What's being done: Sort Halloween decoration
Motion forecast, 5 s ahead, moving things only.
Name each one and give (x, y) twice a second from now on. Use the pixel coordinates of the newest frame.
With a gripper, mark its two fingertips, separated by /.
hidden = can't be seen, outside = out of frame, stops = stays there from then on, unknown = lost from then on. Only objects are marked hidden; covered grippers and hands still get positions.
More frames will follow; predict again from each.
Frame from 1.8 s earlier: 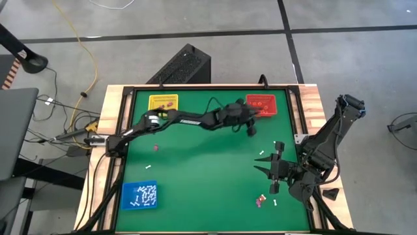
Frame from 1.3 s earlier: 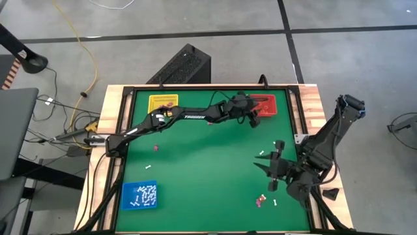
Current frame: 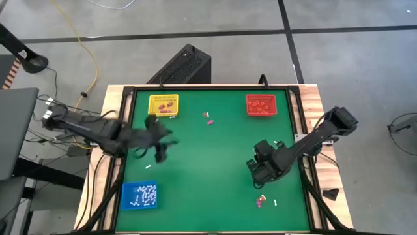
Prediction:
robot's left gripper: (173, 131)/(176, 140) (172, 163)/(169, 173) (169, 170)/(165, 180) (170, 169)/(167, 179) (170, 169)/(167, 179) (170, 169)/(167, 179) (170, 170)/(167, 180) (170, 167)/(168, 177) (166, 170)/(163, 180) stops
robot's right gripper: (258, 152)/(262, 150) (263, 153)/(268, 152) (261, 152)/(265, 152) (260, 148)/(265, 148) (261, 150)/(265, 149) (262, 153)/(267, 153) (264, 160)/(268, 157) (266, 164)/(266, 160) (266, 161)/(265, 157) (263, 162)/(262, 159) (249, 167)/(249, 167)

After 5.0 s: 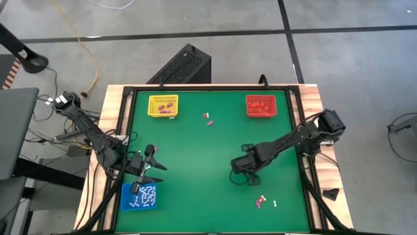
white toy bone: hidden (186, 192) (152, 193) (150, 193) stops
robot's right gripper: (249, 167)/(249, 167) (188, 190)/(188, 190) (152, 193)/(152, 192) (150, 194)/(150, 187) (186, 197)/(184, 188) (250, 206)/(251, 197) (267, 198)/(271, 193) (275, 209)/(279, 205) (276, 205)/(279, 202) (274, 207)/(277, 204) (272, 202)/(272, 202)

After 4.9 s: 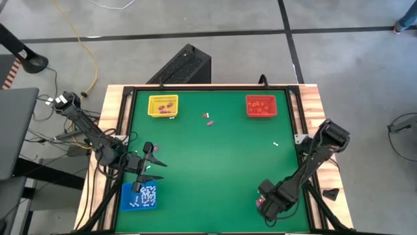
white toy bone: hidden hidden (171, 193) (149, 196) stops
robot's right gripper: (275, 203)/(275, 203) (238, 197)/(238, 197) (167, 196)/(167, 196) (149, 194)/(149, 192) (151, 197)/(152, 191) (173, 203)/(173, 195) (227, 184)/(228, 178) (253, 153)/(256, 148) (274, 141)/(279, 137) (275, 143)/(279, 139) (276, 145)/(280, 142)

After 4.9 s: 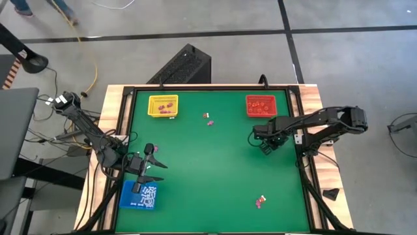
small purple decoration: (210, 123) (210, 123) (210, 123) hidden hidden hidden hidden hidden hidden (191, 125) (171, 109)
robot's right gripper: (276, 145)/(280, 142) (268, 143)/(272, 140) (220, 129)/(224, 128) (205, 122)/(209, 120) (208, 129)/(212, 127) (212, 130)/(215, 127) (213, 129)/(217, 127) (213, 132)/(217, 130) (215, 132)/(216, 131) (194, 126)/(195, 125) (173, 109)/(174, 108)

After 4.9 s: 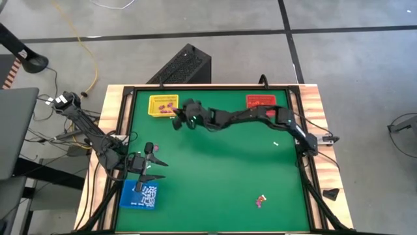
small purple decoration: (173, 109) (164, 108) (168, 107) (171, 105) stops
robot's right gripper: (176, 111)/(177, 111) (164, 110)/(167, 108) (167, 109)/(171, 106) (210, 145)/(212, 139) (251, 207)/(253, 199) (266, 204)/(265, 197) (262, 203)/(261, 196) (263, 203)/(262, 195) (265, 205)/(263, 194) (264, 201)/(263, 190) (262, 203)/(260, 192)

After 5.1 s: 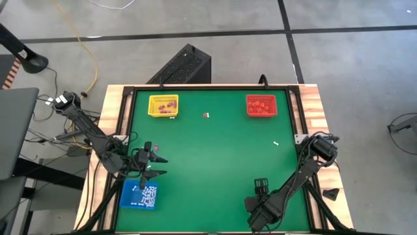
robot's left gripper: (168, 163)/(167, 172) (168, 163)/(167, 172) (168, 163)/(167, 172) (168, 163)/(167, 172) (168, 163)/(167, 172) (168, 161)/(167, 170) (168, 158)/(168, 167) (167, 151)/(168, 160) (153, 139)/(159, 142) (158, 145)/(164, 148) (154, 148)/(160, 152)
robot's right gripper: (262, 203)/(260, 192) (262, 202)/(261, 195) (263, 196)/(262, 190) (249, 171)/(249, 166) (256, 127)/(257, 123) (256, 108)/(260, 104) (253, 106)/(259, 100) (216, 130)/(220, 122) (217, 143)/(219, 134) (218, 147)/(219, 139) (217, 152)/(218, 143)

